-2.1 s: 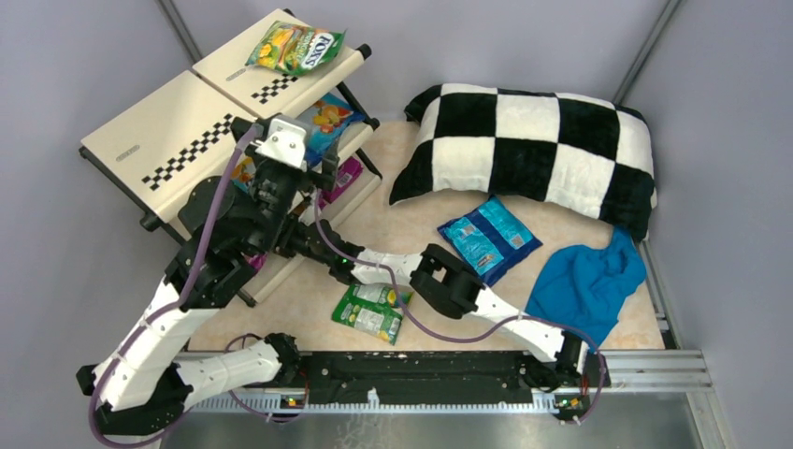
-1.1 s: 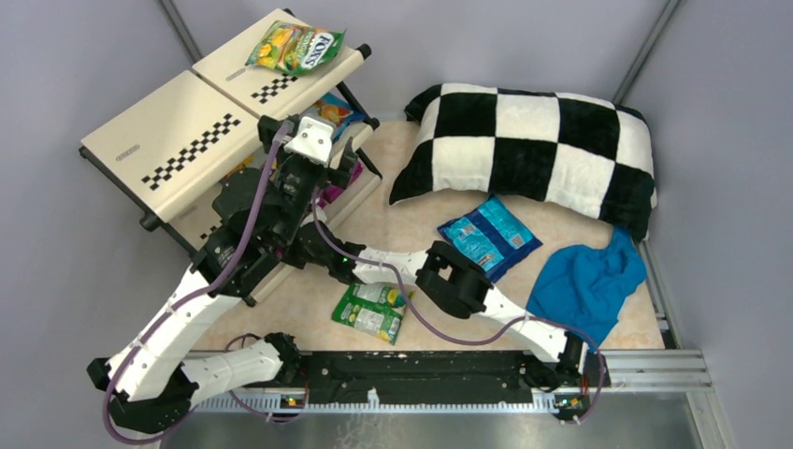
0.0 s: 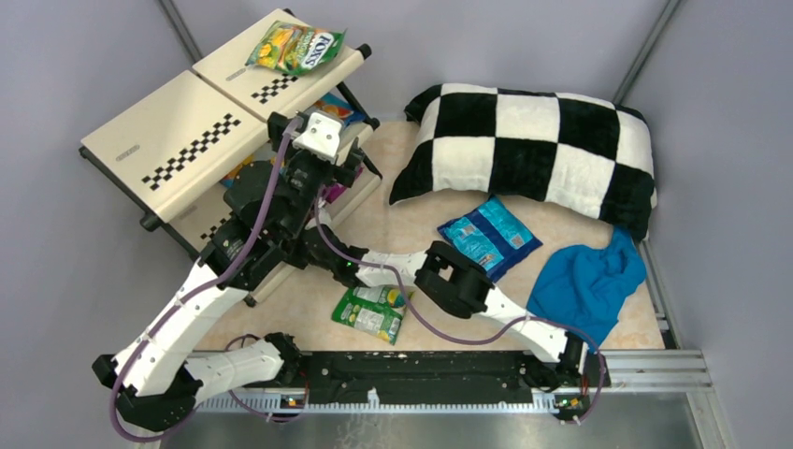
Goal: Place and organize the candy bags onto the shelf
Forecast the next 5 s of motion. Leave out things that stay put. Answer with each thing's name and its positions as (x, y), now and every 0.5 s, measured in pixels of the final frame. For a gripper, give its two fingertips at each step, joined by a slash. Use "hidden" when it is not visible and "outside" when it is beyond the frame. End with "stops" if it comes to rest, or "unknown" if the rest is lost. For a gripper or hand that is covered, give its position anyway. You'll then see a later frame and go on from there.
blue candy bag: (489, 241) (489, 241) (489, 241) (489, 241) (489, 241) (489, 241) (489, 241) (487, 241) (474, 238) stops
robot's left gripper: (307, 116)/(355, 137) (310, 118)/(357, 138) (344, 130)/(387, 146) (372, 233)/(402, 240) (374, 290)/(404, 295) (371, 310)/(402, 317) (379, 306)/(408, 314) (385, 296)/(413, 308) (391, 294)/(419, 306) (423, 278)/(453, 286) (435, 268)/(463, 265)
robot's right gripper: (259, 250)/(275, 256) (285, 260)/(307, 262) (370, 235)/(393, 233) (393, 257)/(413, 257) (412, 281)/(433, 279) (440, 279)/(468, 277) (501, 237)/(528, 252) (495, 243)/(513, 254) (464, 261)/(481, 266) (490, 236)/(515, 247) (496, 243)/(517, 258)

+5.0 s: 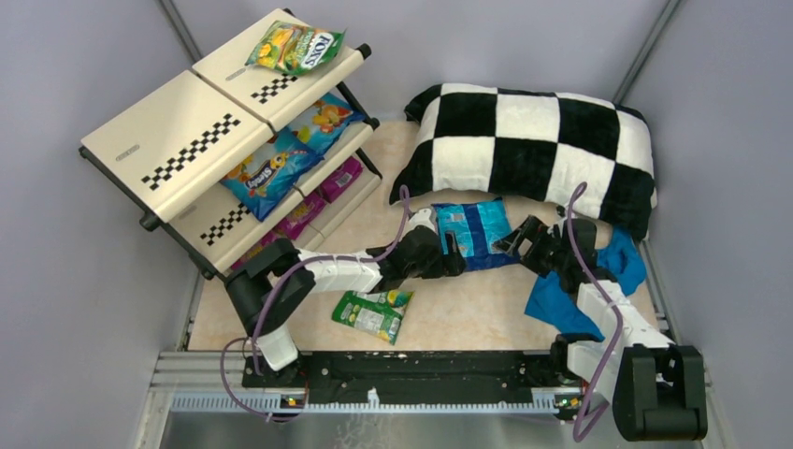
blue candy bag: (476, 234) (476, 236) (473, 237) (471, 244) (468, 252) (467, 255) (468, 257) (471, 260) (422, 244) (349, 221) (292, 206)
robot's left gripper: (436, 266)/(465, 264) (448, 264)/(460, 260) (453, 261)/(453, 261) (461, 268)/(461, 268) (466, 278)/(466, 278) (466, 283)/(466, 283) (451, 284)/(460, 282) (412, 252)/(430, 256) (397, 202)/(414, 214) (354, 125)/(377, 144) (262, 98)/(294, 116)
robot's right gripper: (496, 244)/(517, 258) (492, 248)/(512, 262) (488, 259)/(503, 276) (495, 242)/(501, 266) (484, 242)/(486, 264) (476, 245)/(477, 259) (476, 250)/(477, 255) (478, 249)/(480, 254) (470, 233)/(472, 237) (368, 205)/(370, 208) (285, 179)/(289, 182)

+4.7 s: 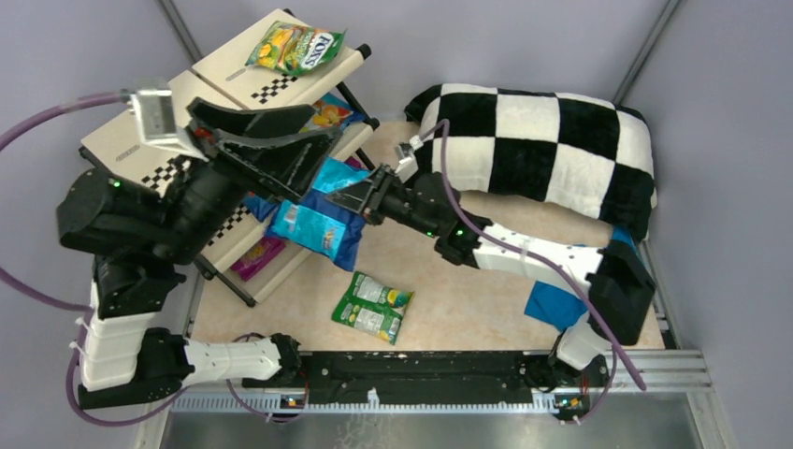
blue candy bag: (321, 212) (273, 202) (230, 206) (218, 217) (218, 226) (217, 228) (208, 224) (207, 224) (213, 230) stops
robot's left gripper: (317, 107)/(343, 126) (241, 103)/(276, 120) (185, 122)/(230, 135) (160, 136)/(209, 145) (180, 137)/(226, 147) (201, 138)/(246, 149) (212, 139)/(256, 151) (218, 143)/(260, 155) (242, 146)/(281, 159) (285, 158)/(323, 170) (282, 154)/(320, 167)
robot's right gripper: (328, 195)/(331, 198) (261, 170)/(265, 173) (220, 182)/(225, 183) (207, 190)/(221, 192) (204, 206)/(231, 213) (225, 233)/(243, 236) (220, 226)/(220, 226) (216, 222)/(218, 222) (222, 244)/(245, 238) (295, 224)/(316, 222) (285, 217)/(291, 221)

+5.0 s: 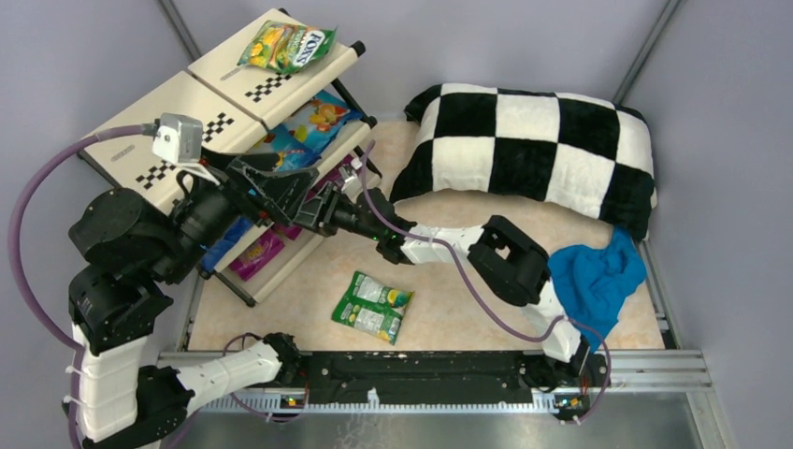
purple candy bag: (258, 254) (258, 254) (260, 255) (278, 261) (291, 264) stops
blue candy bag: (216, 232) (216, 232) (219, 232) (247, 235) (263, 238) (263, 238) (263, 238) (263, 238) (263, 238) (263, 234) (265, 230)
green candy bag: (372, 308) (372, 308) (372, 308) (372, 308) (372, 308) (372, 308) (372, 308) (371, 308) (368, 308) (387, 295) (415, 203)
cream three-tier shelf: (232, 154) (233, 154) (235, 154) (249, 157) (258, 159) stops
robot's left gripper: (281, 153)/(319, 166) (278, 153)/(317, 168) (277, 153)/(316, 167) (287, 152)/(326, 166) (309, 151)/(345, 165) (368, 150)/(397, 166) (406, 187)/(428, 202) (370, 174)/(393, 196) (353, 170)/(379, 192) (337, 151)/(365, 175) (287, 125)/(322, 149)
robot's right gripper: (284, 216)/(291, 221) (272, 203)/(278, 208) (280, 201)/(283, 204) (305, 199)/(307, 202) (312, 199)/(315, 204) (358, 212)/(379, 210) (399, 310)/(420, 313) (394, 305)/(412, 312) (389, 304)/(404, 310) (402, 297)/(402, 297) (463, 222)/(463, 222)

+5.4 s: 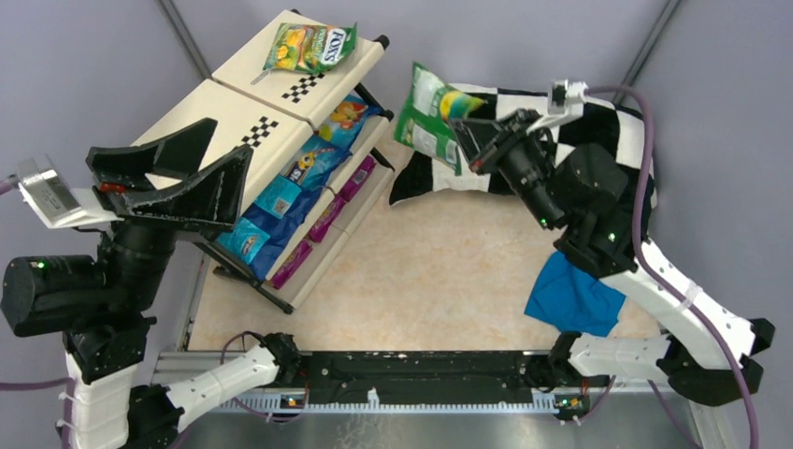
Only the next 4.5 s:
green candy bag: (436, 117) (334, 88) (284, 100) (262, 106) (259, 99) stops
robot's left gripper: (217, 117)/(251, 141) (198, 122)/(229, 144) (204, 127)/(233, 148) (201, 132)/(229, 151) (202, 136)/(229, 152) (197, 140)/(223, 155) (198, 141)/(225, 156) (209, 132)/(237, 150) (249, 115)/(285, 133) (249, 116)/(287, 128)
robot's right gripper: (453, 119)/(453, 119) (346, 77)/(346, 77) (283, 81)/(283, 81) (292, 102)/(292, 102) (288, 80)/(288, 80) (284, 87)/(284, 87) (283, 79)/(301, 100) (355, 138)/(394, 138) (638, 153)/(669, 149) (581, 174)/(626, 160)

